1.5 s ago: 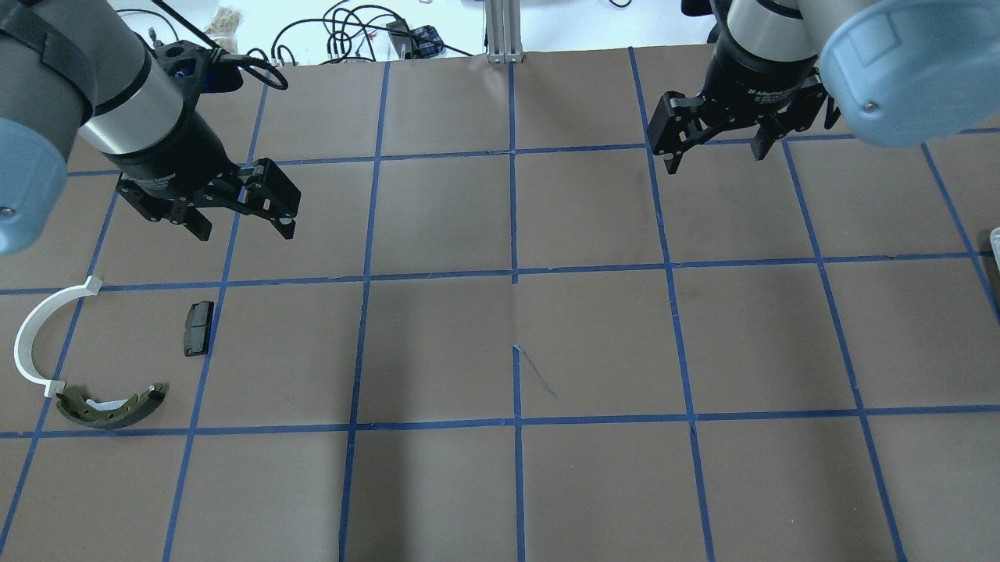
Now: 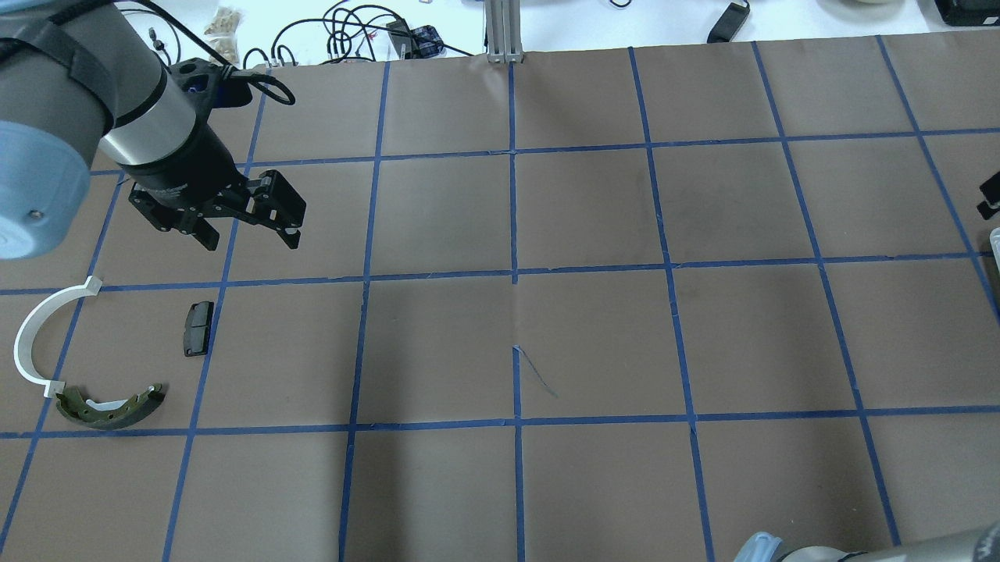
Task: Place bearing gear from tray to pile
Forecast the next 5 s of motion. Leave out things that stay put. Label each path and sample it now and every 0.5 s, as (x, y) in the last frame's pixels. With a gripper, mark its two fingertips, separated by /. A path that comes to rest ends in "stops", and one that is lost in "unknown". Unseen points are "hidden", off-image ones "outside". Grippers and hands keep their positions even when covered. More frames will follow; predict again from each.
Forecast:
robot's right gripper: (996, 211)/outside outside outside outside outside outside outside outside outside (777, 228)/(794, 225) (601, 267)/(617, 265)

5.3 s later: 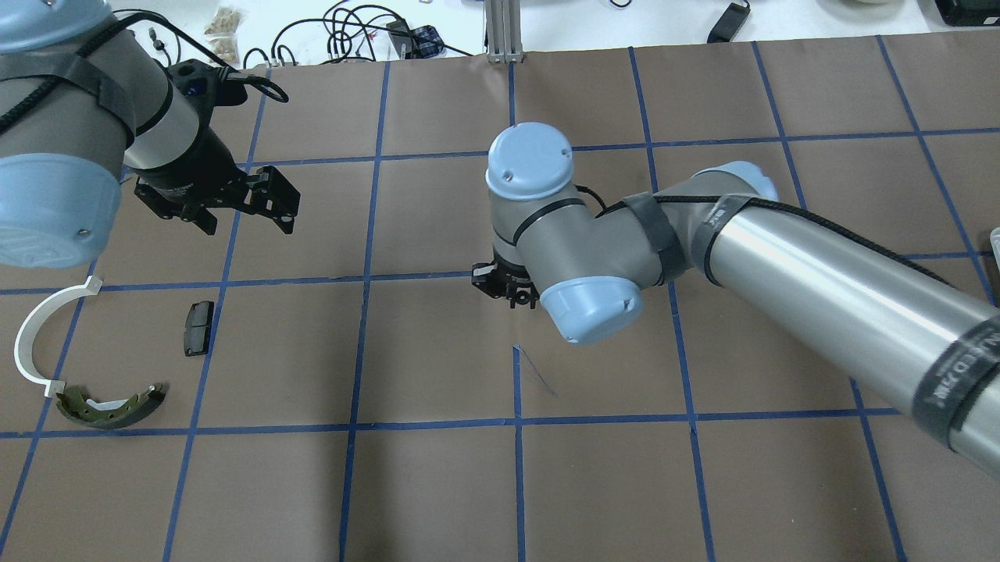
small black bearing gear: (522, 300) (498, 320) (506, 326) (506, 326) (506, 326) (506, 326) (506, 326) (500, 324) (488, 301) (400, 248) (257, 244)
robot's left gripper: (224, 226)/(293, 225) (223, 232)/(292, 231) (247, 247)/(314, 245) (355, 271)/(419, 272) (438, 293)/(496, 300) (466, 305)/(518, 313) (475, 313)/(525, 322) (489, 316)/(513, 321) (488, 301)/(502, 304) (397, 241)/(411, 243) (256, 235)/(270, 236)
robot's right gripper: (521, 300)/(536, 300) (495, 314)/(514, 315) (550, 254)/(609, 254) (762, 205)/(831, 194) (978, 245)/outside outside outside outside outside outside outside

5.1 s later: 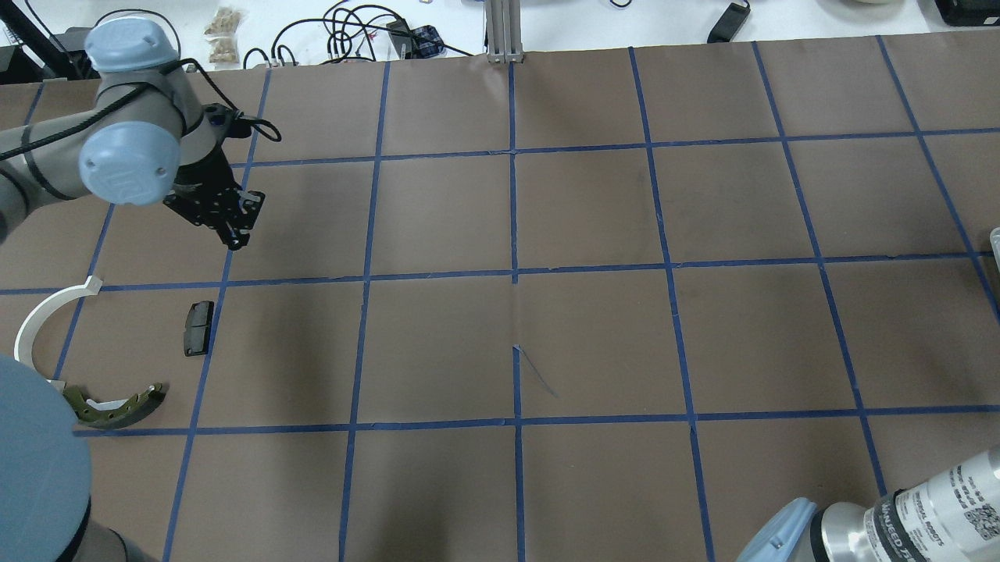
small black bearing gear: (236, 244) (197, 277) (159, 311) (150, 335) (152, 340) (152, 340) (152, 340) (152, 340) (152, 340) (152, 340) hidden
small black bearing gear: hidden hidden (773, 200) (674, 219) (538, 276) (494, 295) stops
robot's left gripper: (239, 238)/(253, 239) (150, 263)/(164, 264) (136, 306)/(149, 306) (151, 328)/(164, 329) (136, 315)/(173, 316) (125, 254)/(177, 257) (200, 215)/(255, 217) (278, 210)/(333, 213) (367, 217)/(422, 221) (439, 241)/(492, 247) (459, 268)/(509, 275)
robot's right gripper: outside outside (886, 201)/(901, 196) (676, 219)/(691, 215) (526, 280)/(541, 279) (492, 294)/(506, 294) (490, 265)/(528, 266) (570, 213)/(634, 212) (652, 170)/(731, 168) (666, 163)/(749, 157) (674, 161)/(757, 155)

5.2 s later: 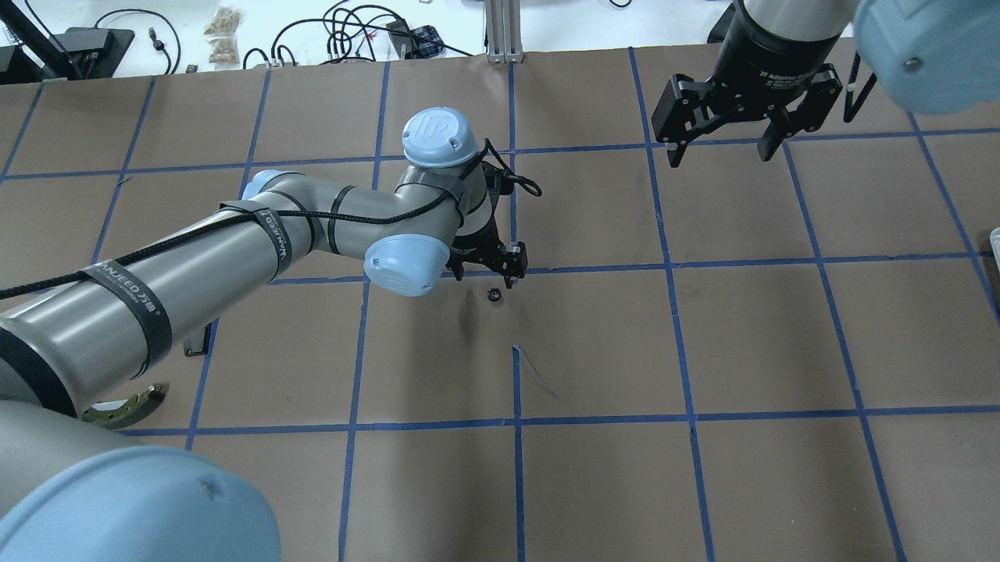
small black bearing gear: (494, 295) (494, 295) (471, 280) (446, 263) (341, 229) (193, 251) (128, 297) (134, 319) (130, 325) (134, 332) (132, 338)
robot's left gripper: (466, 275)/(512, 282) (472, 283)/(512, 289) (484, 289)/(502, 292) (463, 267)/(476, 269) (343, 223)/(356, 225) (188, 243)/(200, 244) (131, 293)/(141, 294) (138, 314)/(148, 315) (134, 320)/(144, 321) (138, 327)/(148, 328) (131, 332)/(141, 333)

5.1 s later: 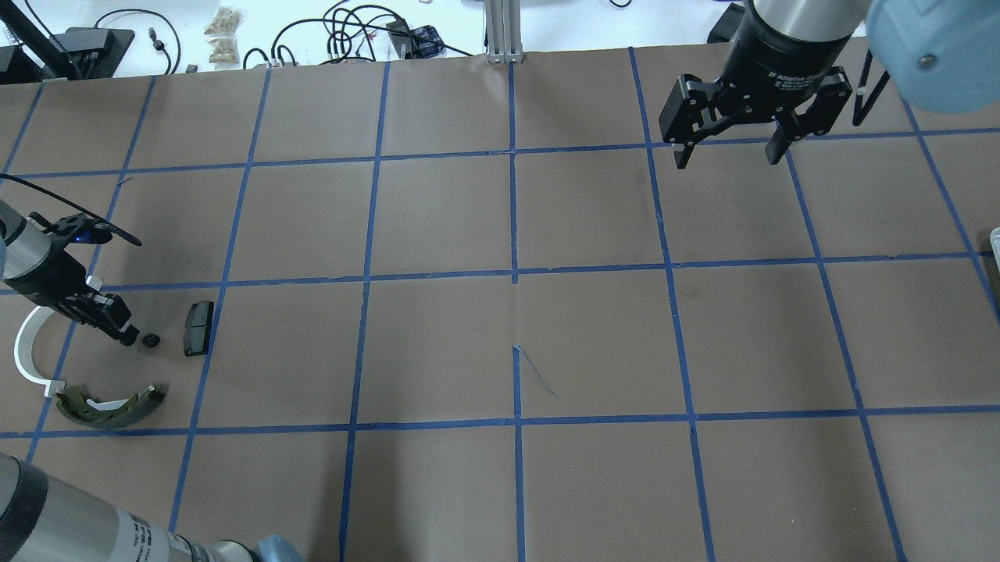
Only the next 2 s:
robot's left gripper: (130, 331)/(142, 333) (114, 312)/(144, 314) (126, 231)/(180, 231) (186, 184)/(249, 191) (243, 205)/(312, 213)

